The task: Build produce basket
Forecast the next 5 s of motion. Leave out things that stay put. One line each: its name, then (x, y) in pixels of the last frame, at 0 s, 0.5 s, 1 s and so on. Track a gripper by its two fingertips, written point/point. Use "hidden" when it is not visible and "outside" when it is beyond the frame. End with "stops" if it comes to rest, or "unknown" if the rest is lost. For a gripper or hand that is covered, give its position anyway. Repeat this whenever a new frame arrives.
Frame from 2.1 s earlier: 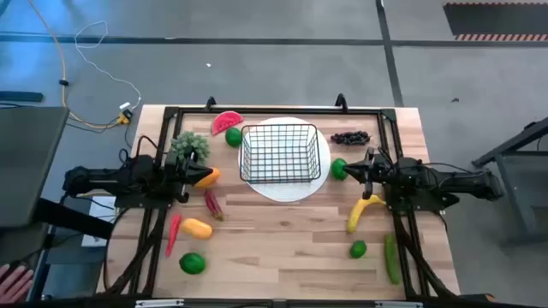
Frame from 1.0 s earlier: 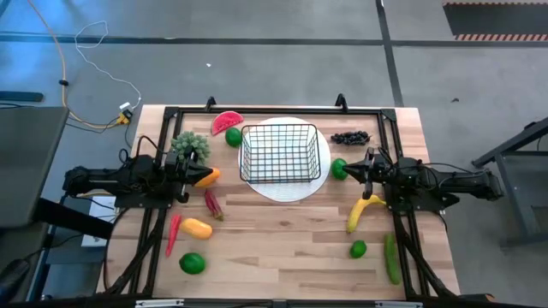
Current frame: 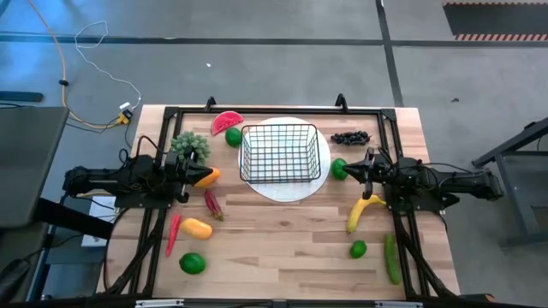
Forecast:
robot's left gripper: (213, 172)/(213, 172) (213, 172)/(213, 172) (213, 172)/(213, 172) (213, 172)/(213, 172) (213, 172)/(213, 172) (213, 172)/(213, 172) (213, 172)/(213, 172) (201, 151)/(201, 151) (224, 150)/(224, 150) (223, 138)/(223, 138) (228, 138)/(229, 146)
robot's right gripper: (342, 168)/(342, 168) (342, 168)/(342, 168) (342, 168)/(342, 168) (342, 168)/(342, 168) (355, 151)/(355, 151) (354, 136)/(355, 133) (335, 150)/(341, 141) (339, 155)/(344, 145) (342, 153)/(347, 143) (346, 152)/(350, 141) (351, 176)/(356, 167)

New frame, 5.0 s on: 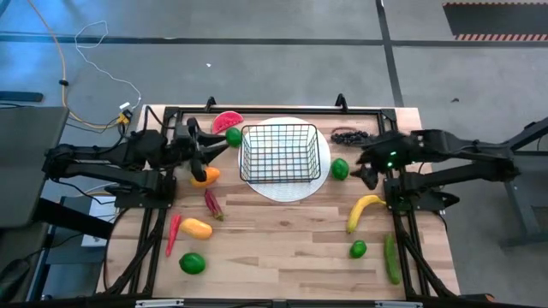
yellow banana: (360, 210) (360, 210) (360, 210) (360, 210) (360, 210) (360, 211) (358, 207) (343, 183) (319, 149) (313, 141) (303, 137)
robot's right gripper: (351, 176)/(356, 167) (363, 201)/(375, 201) (358, 202)/(370, 206) (356, 204)/(368, 208) (353, 208)/(365, 212) (354, 209)/(363, 211) (353, 201)/(359, 202) (323, 201)/(323, 198) (313, 159)/(313, 154) (312, 153)/(313, 145) (294, 149)/(295, 142)

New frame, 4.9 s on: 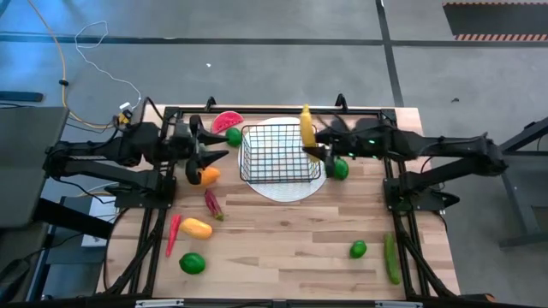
yellow banana: (308, 134) (280, 146) (280, 153) stops
robot's left gripper: (229, 139)/(229, 151) (225, 133)/(224, 145) stops
robot's right gripper: (301, 148)/(303, 141) (282, 157)/(282, 150) (283, 169)/(282, 163) (284, 163)/(284, 156) (283, 162)/(282, 154) (283, 161)/(282, 146) (302, 159)/(304, 143) (310, 154)/(315, 140) (311, 154)/(314, 139) (312, 159)/(315, 146) (357, 221)/(372, 217)

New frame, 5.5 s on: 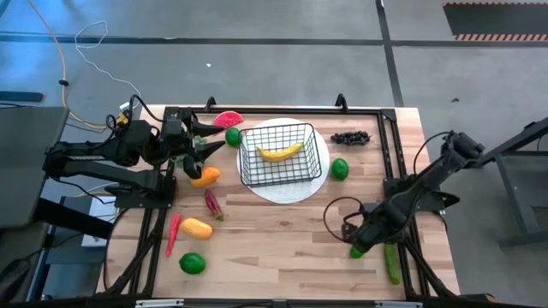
small green lime: (358, 249) (358, 249) (358, 250) (356, 247) (344, 232) (332, 217) (315, 197) (282, 164) (280, 149) (282, 145) (292, 150)
robot's left gripper: (225, 129)/(226, 141) (225, 131)/(226, 143) (236, 153)/(236, 164) (242, 157)/(242, 168) (242, 157)/(242, 168) (243, 155)/(243, 166) (243, 157)/(243, 166) (243, 148)/(244, 158) (252, 148)/(252, 159) (250, 146)/(250, 157) (248, 143)/(249, 154)
robot's right gripper: (356, 242)/(375, 242) (350, 248)/(368, 249) (351, 248)/(369, 249) (352, 249)/(369, 250) (355, 248)/(367, 249) (346, 233)/(356, 229) (311, 205)/(314, 197) (279, 161)/(280, 153) (280, 152)/(279, 142) (280, 142)/(284, 134) (291, 155)/(298, 148)

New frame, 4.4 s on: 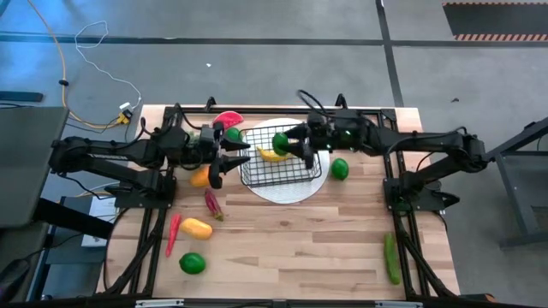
small green lime: (280, 144) (291, 148) (296, 156) stops
robot's right gripper: (279, 145)/(281, 137) (289, 150)/(296, 144) (291, 160)/(298, 154) (291, 158)/(298, 152) (293, 158)/(303, 148) (295, 148)/(305, 135) (312, 158)/(319, 148) (322, 161)/(324, 144) (322, 157)/(326, 142) (349, 164)/(364, 162) (337, 163)/(351, 162)

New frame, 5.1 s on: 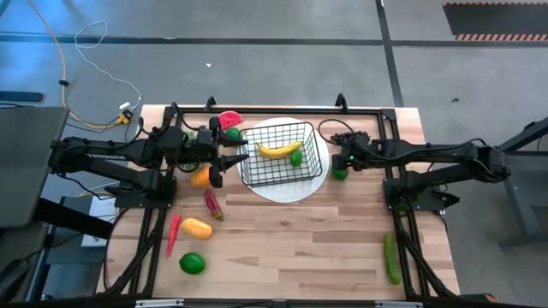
large green lime: (340, 169) (340, 169) (341, 170) (344, 170) (350, 169) (356, 167) (338, 157) (324, 149) (311, 149) (289, 151) (284, 155)
robot's left gripper: (249, 143)/(249, 155) (249, 143)/(249, 155) (249, 144)/(249, 156) (249, 144)/(249, 156) (249, 142)/(249, 154) (248, 142)/(249, 154) (249, 142)/(249, 152) (249, 144)/(249, 155) (244, 138)/(242, 149) stops
robot's right gripper: (337, 163)/(351, 163) (339, 161)/(353, 160) (337, 163)/(354, 163) (333, 169)/(349, 169) (334, 175)/(350, 174) (348, 171)/(363, 169) (322, 159)/(324, 150) (315, 157)/(316, 142) (302, 157)/(306, 143) (275, 156)/(286, 148) (274, 163)/(288, 159)

